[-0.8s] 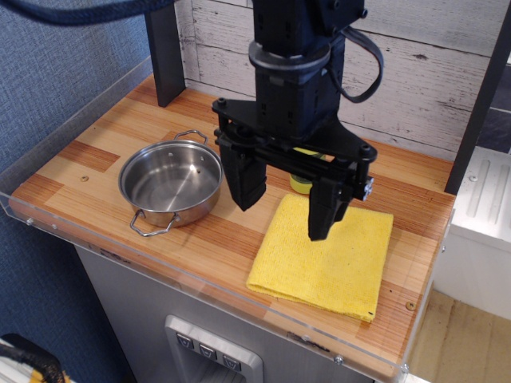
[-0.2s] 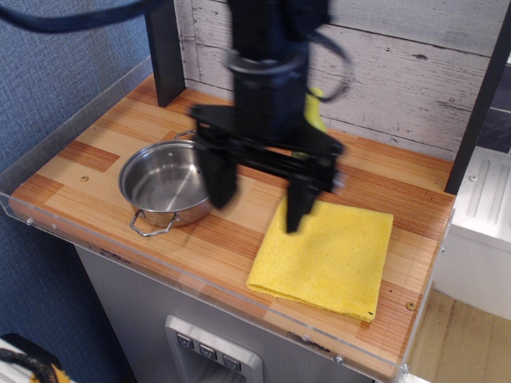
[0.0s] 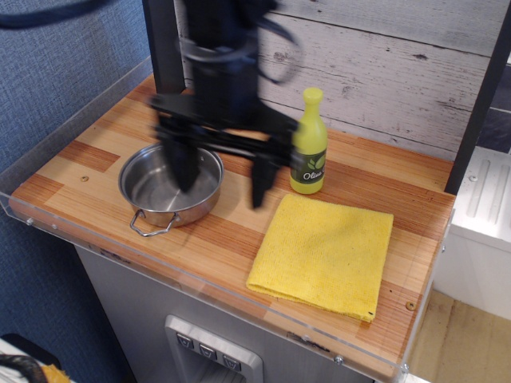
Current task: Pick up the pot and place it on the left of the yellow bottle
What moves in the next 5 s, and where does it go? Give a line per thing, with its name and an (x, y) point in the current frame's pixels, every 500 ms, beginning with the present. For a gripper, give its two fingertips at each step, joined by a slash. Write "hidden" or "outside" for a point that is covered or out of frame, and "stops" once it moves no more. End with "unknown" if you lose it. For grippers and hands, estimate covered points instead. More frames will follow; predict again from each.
steel pot: (171, 184) (171, 184) (171, 184) (171, 184) (171, 184) (172, 182) (164, 171) (160, 142) (187, 133) (206, 130) (220, 126)
black robot gripper: (185, 190)/(256, 207) (118, 173)/(182, 176) (109, 183)/(170, 185) (100, 192)/(158, 193) (105, 201)/(145, 201) (117, 199)/(137, 197) (113, 188)/(125, 184) (117, 170)/(127, 163) (156, 164)/(164, 156) (182, 161)/(190, 152) (199, 157)/(207, 147)

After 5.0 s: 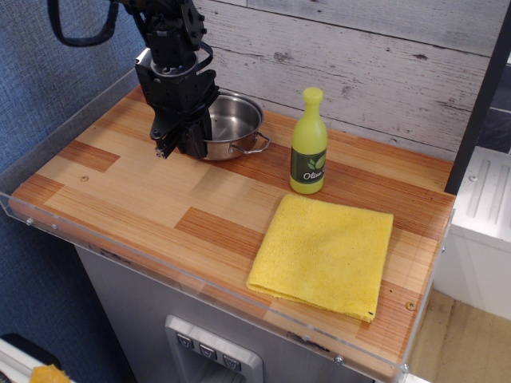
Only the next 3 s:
black robot gripper: (199, 157)/(207, 147) (191, 158)/(208, 139) (182, 160)/(214, 131) (169, 126)/(215, 104) (157, 120)/(218, 105) (197, 133)/(268, 129) (237, 146)/(319, 153)

